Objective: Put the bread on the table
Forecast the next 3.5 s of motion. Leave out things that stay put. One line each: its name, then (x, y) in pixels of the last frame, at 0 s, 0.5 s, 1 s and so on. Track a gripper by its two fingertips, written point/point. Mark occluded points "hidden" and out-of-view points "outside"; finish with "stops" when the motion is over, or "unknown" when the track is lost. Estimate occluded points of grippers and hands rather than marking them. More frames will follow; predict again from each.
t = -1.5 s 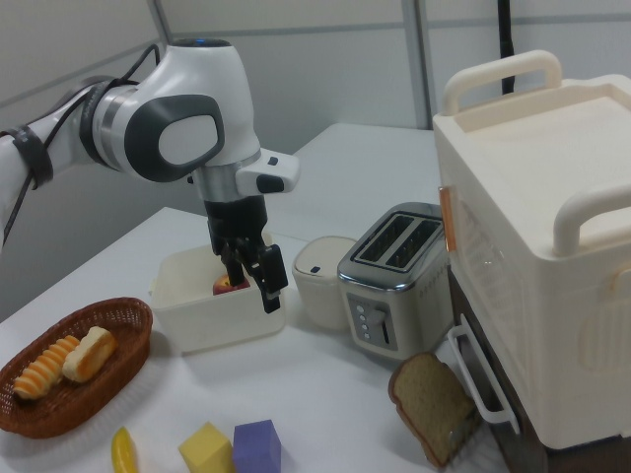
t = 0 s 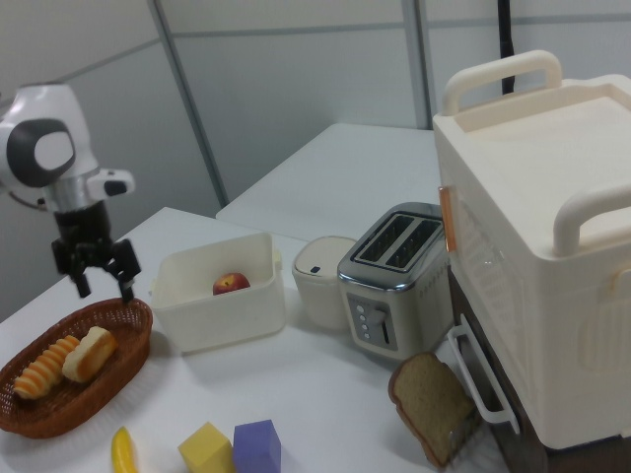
short golden bread roll: (90, 355) (90, 355) (103, 342) (117, 329) (131, 316) (194, 382) (229, 418) (229, 418)
yellow cube: (207, 452) (207, 452) (207, 452) (207, 452) (207, 452) (210, 461) stops
gripper: (130, 299)/(91, 295) (100, 326)/(68, 321) (96, 363)/(69, 356) (88, 343)/(82, 342) (130, 318)/(121, 316) (237, 343)/(197, 326) (286, 329)/(237, 310) (282, 316)/(237, 292)

